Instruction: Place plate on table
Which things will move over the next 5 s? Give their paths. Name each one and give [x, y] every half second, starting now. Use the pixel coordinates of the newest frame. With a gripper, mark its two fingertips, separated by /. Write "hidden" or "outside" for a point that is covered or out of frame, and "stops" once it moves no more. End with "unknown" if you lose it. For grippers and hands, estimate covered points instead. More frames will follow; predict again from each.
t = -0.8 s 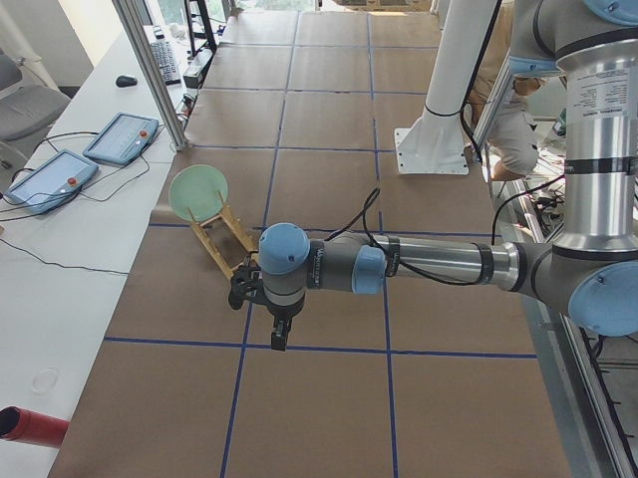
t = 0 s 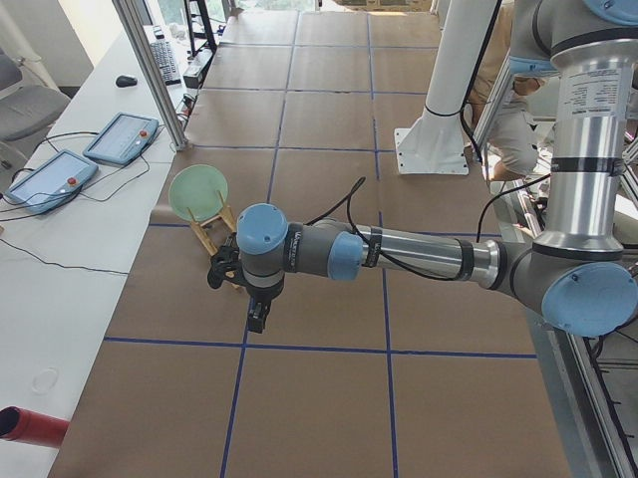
pale green plate: [198, 193] [198, 193] [198, 193] [198, 193] [198, 193] [198, 193] [198, 193] [198, 192] [199, 183] [200, 148] [242, 144]
black robot gripper: [255, 333]/[258, 324] [235, 252]/[240, 246] [221, 233]/[226, 227] [209, 219]/[214, 213] [196, 205]/[201, 199] [194, 197]/[198, 191] [193, 188]/[197, 184] [192, 179]/[196, 175] [193, 163]/[196, 160] [197, 128]/[200, 125] [235, 124]/[238, 121]

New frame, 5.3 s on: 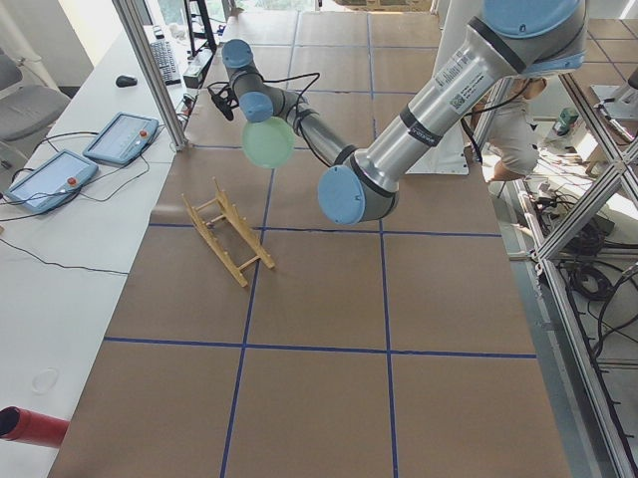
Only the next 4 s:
pale green plate: [268, 141] [296, 161] [323, 182] [328, 185] stops
black robot gripper: [258, 121]/[261, 118] [288, 144]/[291, 141] [318, 167]/[321, 163] [308, 164]/[312, 160] [262, 218]/[266, 213] [238, 266]/[242, 260] [253, 306]/[257, 299] [268, 346]/[271, 338] [277, 371]/[280, 362]

